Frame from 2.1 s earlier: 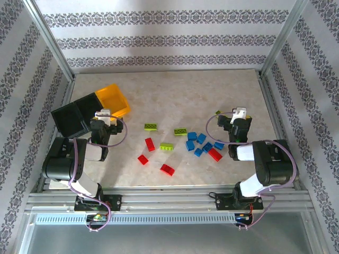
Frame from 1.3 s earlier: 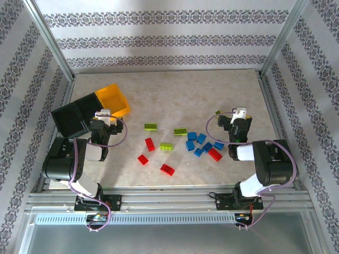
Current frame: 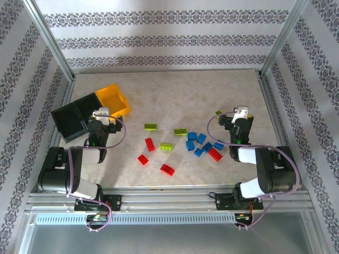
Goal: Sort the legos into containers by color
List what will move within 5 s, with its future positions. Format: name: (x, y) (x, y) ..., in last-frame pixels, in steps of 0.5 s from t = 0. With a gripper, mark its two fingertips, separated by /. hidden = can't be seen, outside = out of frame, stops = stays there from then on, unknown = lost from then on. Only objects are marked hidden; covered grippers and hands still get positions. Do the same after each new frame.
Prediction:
joined black and yellow bins: (91, 113) (91, 113) (91, 113) (91, 113) (96, 111) (106, 109) (131, 104) (149, 105) (159, 103) stops
robot's left gripper: (99, 115)/(118, 115) (87, 104)/(107, 100) (82, 114)/(100, 106) (76, 122)/(89, 115) (88, 123)/(92, 120) (97, 121)/(101, 119) (120, 114)/(124, 113) (138, 115)/(142, 114) (147, 112)/(151, 111) (148, 110)/(157, 109) (137, 107)/(155, 106)
robot's right gripper: (226, 112)/(244, 115) (231, 109)/(250, 113) (235, 111)/(255, 116) (233, 110)/(253, 115) (235, 111)/(255, 116) (237, 110)/(257, 116) (238, 109)/(258, 116) (238, 109)/(258, 116) (237, 110)/(257, 116) (236, 110)/(256, 116) (233, 110)/(252, 115)

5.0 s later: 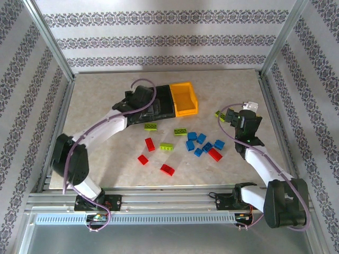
robot's left gripper: (137, 107)/(155, 105) (118, 132)/(137, 130) (114, 140)/(133, 137) (114, 141)/(132, 138) (111, 142)/(129, 137) (111, 142)/(129, 138) (111, 143)/(129, 138) (111, 143)/(129, 138) (112, 143)/(130, 139) stops
robot's right gripper: (233, 110)/(252, 115) (229, 118)/(245, 124) (221, 132)/(234, 138) (216, 141)/(228, 147) (213, 142)/(223, 148) (213, 142)/(223, 147) (212, 140)/(218, 143) (192, 116)/(199, 117) (182, 102)/(188, 103) (181, 105)/(188, 105) (181, 107)/(190, 107)

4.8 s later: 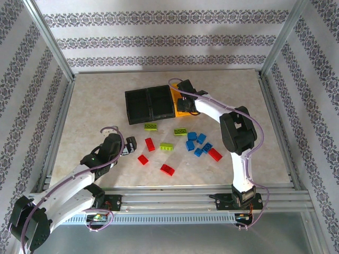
robot's left gripper: (113, 144)/(132, 140) (113, 144)/(132, 140) (114, 143)/(132, 139) (120, 146)/(138, 144) (130, 155)/(147, 156) (133, 155)/(151, 157) (129, 158)/(144, 160) (131, 159)/(140, 160) (132, 154)/(138, 155) (135, 119)/(140, 118) (136, 108)/(141, 107)
robot's right gripper: (181, 107)/(189, 107) (182, 108)/(191, 108) (180, 105)/(192, 105) (182, 106)/(200, 107) (193, 116)/(212, 119) (196, 117)/(215, 120) (197, 118)/(216, 122) (199, 119)/(218, 124) (201, 121)/(220, 126) (203, 125)/(222, 131) (205, 131)/(224, 137)

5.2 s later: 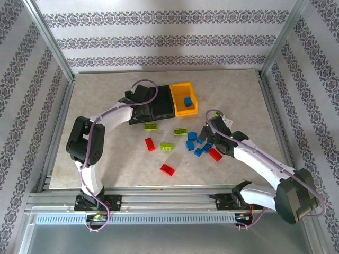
blue square lego brick: (201, 139) (201, 139) (201, 139) (201, 139) (202, 140) (202, 140) (202, 140) hidden hidden hidden (188, 106)
robot's left gripper: (137, 108)/(142, 108) (136, 108)/(144, 107) (126, 108)/(144, 106) (113, 119)/(133, 116) (110, 122)/(130, 119) stops
robot's right gripper: (206, 133)/(224, 140) (203, 137)/(219, 142) (199, 135)/(211, 139) (197, 136)/(209, 139) (198, 135)/(207, 138) (201, 138)/(210, 141) (200, 136)/(209, 139) (199, 138)/(208, 140) (198, 135)/(205, 137) (199, 135)/(204, 136) (190, 108)/(195, 109)

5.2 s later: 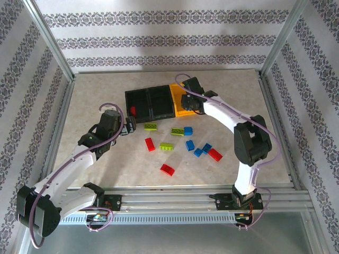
robot's left gripper: (111, 124)/(130, 120) (111, 124)/(130, 120) (111, 124)/(130, 120) (117, 129)/(136, 127) (130, 140)/(148, 140) (135, 138)/(154, 139) (138, 139)/(154, 141) (140, 143)/(151, 144) (142, 144)/(148, 144) (139, 139)/(144, 140) (133, 123)/(139, 124)
robot's right gripper: (186, 103)/(191, 103) (182, 103)/(187, 103) (181, 103)/(189, 103) (182, 99)/(192, 99) (186, 110)/(204, 112) (196, 122)/(214, 126) (200, 123)/(218, 128) (201, 124)/(219, 130) (204, 122)/(222, 129) (206, 123)/(224, 130) (205, 124)/(224, 131)

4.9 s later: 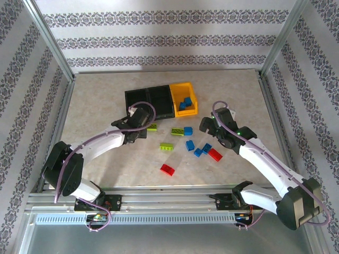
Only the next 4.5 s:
robot's left gripper: (135, 129)/(140, 129) (131, 108)/(136, 108) (136, 102)/(141, 102) (136, 104)/(143, 104) (135, 104)/(143, 103) (123, 102)/(140, 100) (111, 120)/(131, 117) (108, 131)/(127, 126) stops
robot's right gripper: (206, 124)/(224, 131) (205, 124)/(224, 131) (205, 124)/(224, 131) (207, 127)/(225, 134) (207, 128)/(225, 135) (201, 132)/(218, 137) (188, 130)/(204, 134) (184, 129)/(196, 131) (185, 129)/(195, 131) (187, 131)/(197, 133)

